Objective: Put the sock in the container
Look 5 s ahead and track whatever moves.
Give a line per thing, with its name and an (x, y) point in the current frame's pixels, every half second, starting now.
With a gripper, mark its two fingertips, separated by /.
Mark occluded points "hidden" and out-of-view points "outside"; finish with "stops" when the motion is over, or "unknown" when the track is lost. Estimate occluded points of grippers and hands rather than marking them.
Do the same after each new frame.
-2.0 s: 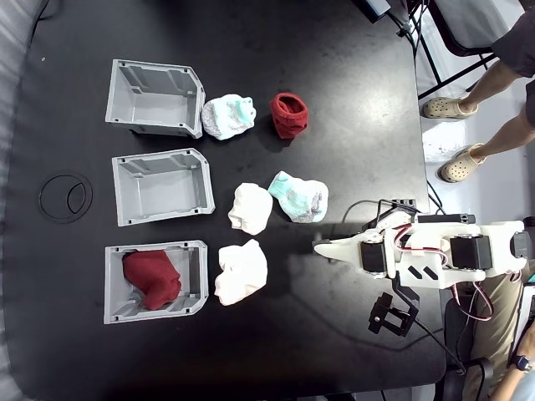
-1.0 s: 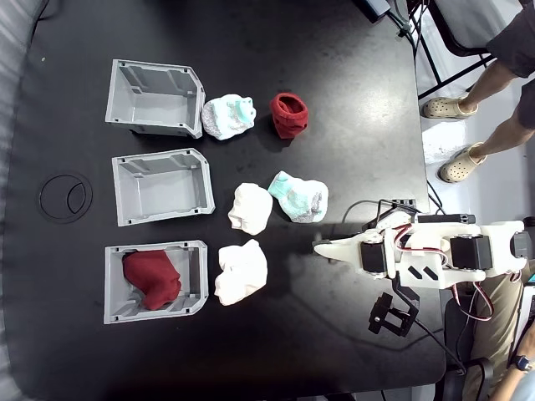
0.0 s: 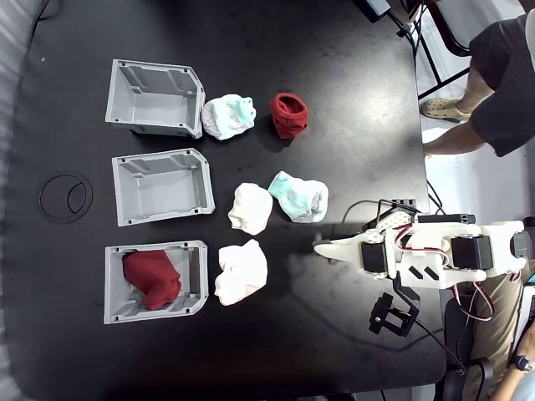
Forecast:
gripper: (313, 249)/(313, 249) (313, 249)/(313, 249) (313, 249)/(313, 249) (313, 249)/(313, 249) (313, 249)/(313, 249) (320, 199)/(320, 199) (344, 156)/(344, 156) (350, 150)/(350, 150) (350, 150)/(350, 150) (349, 152)/(349, 152) (352, 140)/(352, 140)

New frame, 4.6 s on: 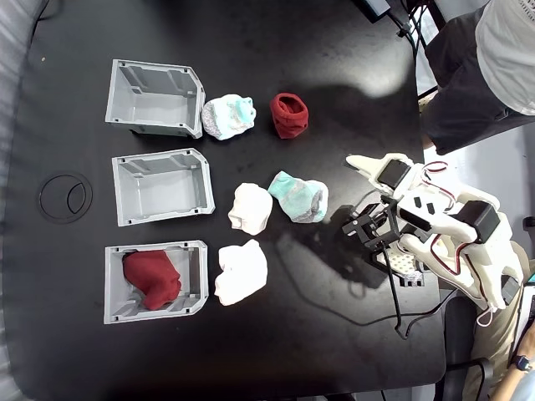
red rolled sock: (289, 115) (289, 115) (289, 115) (289, 115) (289, 115) (289, 115) (289, 115) (291, 116) (298, 121) (306, 126) hidden
gripper: (349, 152)/(349, 152) (349, 134)/(349, 134) (329, 133)/(329, 133) (310, 117)/(310, 117) (302, 97)/(302, 96) (303, 100)/(295, 93) (307, 107)/(276, 85) (304, 119)/(274, 100) (303, 129)/(279, 115) (302, 125)/(300, 124) (282, 113)/(279, 112)

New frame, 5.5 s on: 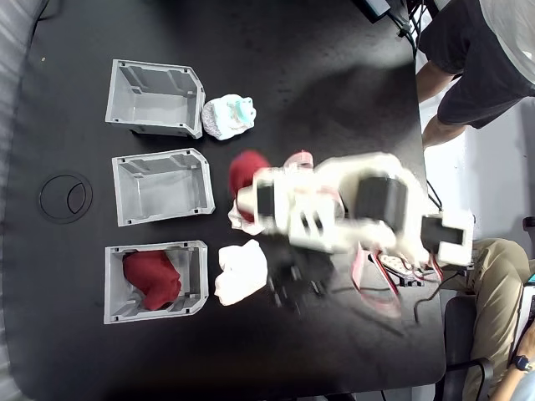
red rolled sock: (250, 185) (242, 208) (235, 232) (184, 259) (136, 276) (129, 277) (130, 276) (132, 276) (133, 276) stops
gripper: (241, 193)/(237, 193) (255, 275)/(251, 278) (238, 250)/(235, 252) (179, 272)/(176, 275) (134, 290)/(131, 293) (124, 288)/(121, 291) (129, 287)/(126, 289) (136, 286)/(124, 296) (154, 291)/(123, 315) (159, 293)/(124, 322) (215, 297)/(214, 297)

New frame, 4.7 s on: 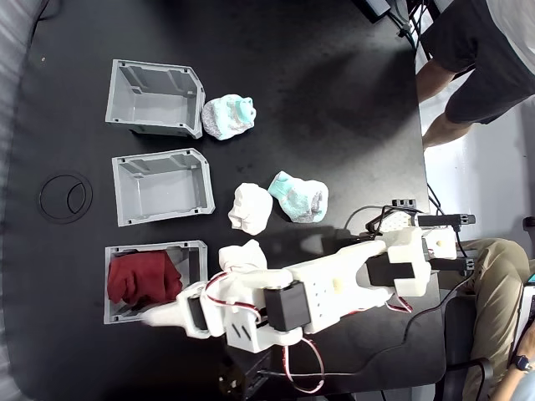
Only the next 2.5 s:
gripper: (178, 297)/(150, 320) (239, 296)/(239, 296) (313, 271)/(312, 271) (321, 243)/(320, 243) (310, 238)/(310, 238) (311, 231)/(311, 231)

